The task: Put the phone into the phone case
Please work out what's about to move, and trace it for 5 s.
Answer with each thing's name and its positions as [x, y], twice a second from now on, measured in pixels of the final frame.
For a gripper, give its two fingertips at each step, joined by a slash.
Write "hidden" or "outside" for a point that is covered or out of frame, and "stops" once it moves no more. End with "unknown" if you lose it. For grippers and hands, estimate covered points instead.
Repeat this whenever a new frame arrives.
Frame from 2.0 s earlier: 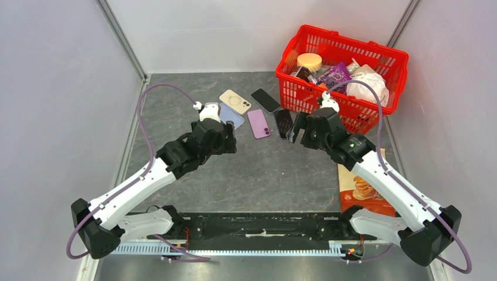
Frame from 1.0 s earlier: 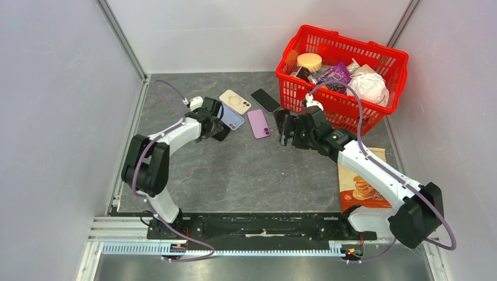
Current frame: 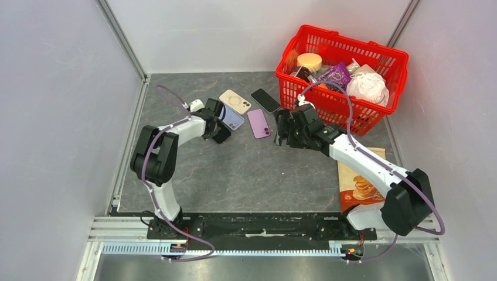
black phone case: [217, 130] [228, 153] [235, 166] stops
pink phone: [259, 123] [259, 123] [259, 123] [259, 125] [261, 133] [262, 144] [262, 145] [262, 146] hidden hidden [256, 146]
robot's left gripper: [210, 134]/[210, 134] [227, 160]/[227, 160] [224, 170]/[231, 169] [214, 160]/[224, 157] [229, 143]/[238, 139] [247, 138]/[254, 133] [255, 136]/[256, 135] stops
robot's right gripper: [276, 141]/[296, 143] [263, 129]/[283, 128] [254, 132]/[272, 128] [251, 131]/[267, 126] [258, 141]/[271, 139] [257, 150]/[269, 149] [257, 150]/[269, 150] [254, 154]/[271, 151] [254, 159]/[268, 152] [254, 153]/[260, 149] [259, 147]/[259, 147]

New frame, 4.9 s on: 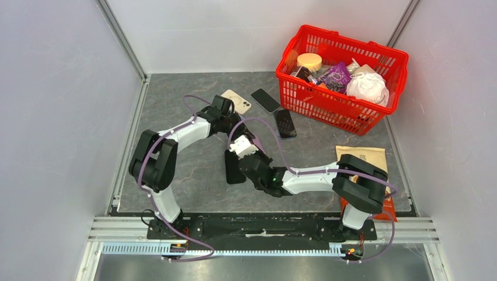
black phone case: [235, 166] [235, 166] [235, 166] [235, 166] [235, 166] [226, 156] [237, 161] [241, 162] [241, 161] [247, 164] [252, 167]
pink phone: [256, 146] hidden [279, 146] [278, 146] [281, 144] [286, 144] [289, 149] [280, 153] [264, 155] [257, 158] [254, 163]
robot's left gripper: [253, 139]/[254, 137] [243, 138]/[253, 130] [226, 143]/[233, 140] [230, 149]/[236, 144] [231, 151]/[236, 145] [238, 145]/[238, 145] [259, 161]/[260, 161] [238, 145]/[246, 144] [215, 150]/[215, 150] [229, 156]/[229, 156] [232, 161]/[232, 161]
robot's right gripper: [258, 148]/[258, 148] [268, 142]/[268, 142] [279, 144]/[279, 144] [281, 143]/[281, 143] [284, 141]/[284, 141] [288, 141]/[288, 141] [292, 145]/[292, 145] [287, 151]/[287, 151] [266, 150]/[266, 150] [258, 149]/[258, 149] [258, 160]/[258, 160]

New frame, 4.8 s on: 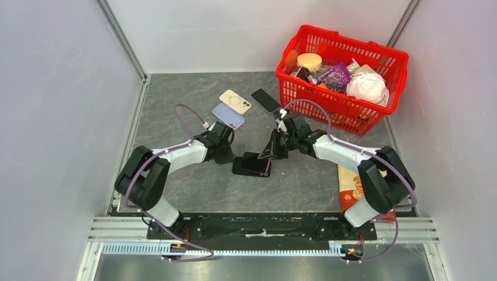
robot's left gripper: [232, 160]/[232, 160] [232, 162]/[232, 162] [231, 162]/[232, 162] [228, 163]/[232, 161] [240, 166]/[244, 165] [241, 165]/[245, 164] [234, 164]/[239, 163] stops
robot's right gripper: [260, 158]/[260, 158] [255, 161]/[255, 161] [256, 161]/[256, 161] [256, 159]/[257, 160] [255, 158]/[264, 162] [264, 151]/[277, 155] [271, 166]/[281, 168] [269, 169]/[272, 169] stops

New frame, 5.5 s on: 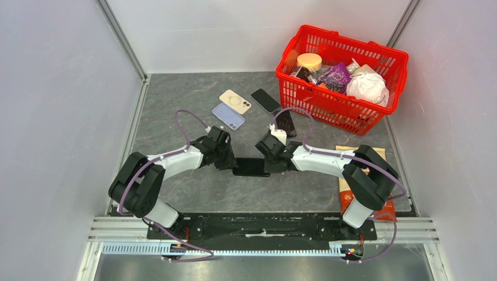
robot's left gripper: [234, 167]/[238, 165] [233, 167]/[237, 165] [233, 166]/[237, 165] [230, 163]/[237, 162] [237, 176]/[245, 174] [233, 176]/[247, 171] [244, 160]/[257, 157] [239, 174]/[249, 172] [241, 178]/[249, 177] stops
robot's right gripper: [268, 171]/[270, 171] [270, 172]/[270, 172] [258, 166]/[260, 166] [265, 153]/[273, 153] [261, 153]/[268, 153] [263, 164]/[268, 164] [266, 179]/[273, 179] [264, 188]/[271, 188] [264, 187]/[264, 187] [253, 189]/[253, 189] [266, 183]/[274, 183]

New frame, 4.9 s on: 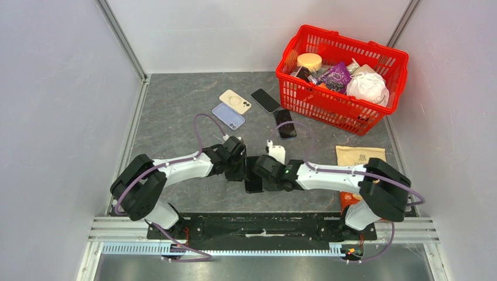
black phone case: [254, 174] [254, 174] [254, 174] [254, 174] [254, 174] [254, 174] [252, 172] [220, 151] [191, 140] stops
pink phone: [254, 174] [254, 174] [254, 174] [254, 174] [254, 174] [254, 174] [252, 172] [220, 151] [191, 140] stops
robot's left gripper: [242, 179]/[249, 179] [243, 179]/[249, 178] [245, 179]/[250, 178] [236, 168]/[254, 166] [243, 166]/[263, 166] [244, 168]/[263, 169] [245, 166]/[260, 166] [213, 149]/[227, 143] [182, 139]/[194, 130] [177, 143]/[191, 132] [188, 133]/[201, 123]
robot's right gripper: [265, 185]/[270, 185] [261, 184]/[269, 184] [263, 184]/[264, 184] [269, 165]/[287, 168] [280, 170]/[299, 173] [280, 173]/[299, 176] [280, 173]/[297, 176] [277, 175]/[294, 177] stops

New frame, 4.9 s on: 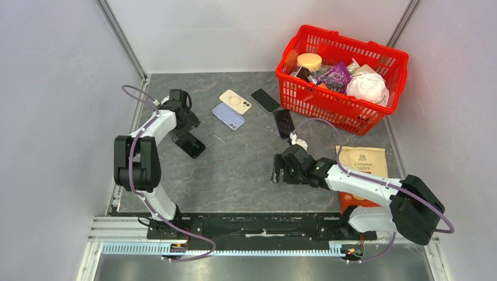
lavender phone case: [228, 116] [229, 116] [231, 118] [236, 127] [243, 152] [245, 161] stops
dark phone with blue edge: [285, 123] [285, 123] [285, 123] [285, 123] [285, 123] [285, 123] [285, 124] [284, 130] [283, 146] [281, 150] [279, 151]
robot's left gripper: [182, 138]/[196, 127] [213, 124]/[222, 117] [220, 123]/[224, 120] [227, 130]/[227, 130] [234, 157]/[234, 157] [237, 162]/[237, 162] [236, 163]/[237, 163] [233, 159]/[239, 158] [246, 150]/[254, 148] [262, 146]/[269, 144] [268, 148]/[275, 146]
robot's right gripper: [272, 178]/[291, 179] [285, 164]/[303, 167] [290, 163]/[308, 167] [290, 143]/[311, 147] [283, 135]/[302, 137] [279, 130]/[298, 128] [279, 132]/[296, 130] [278, 135]/[293, 134] [277, 154]/[292, 156] [274, 158]/[288, 161] [272, 159]/[286, 161]

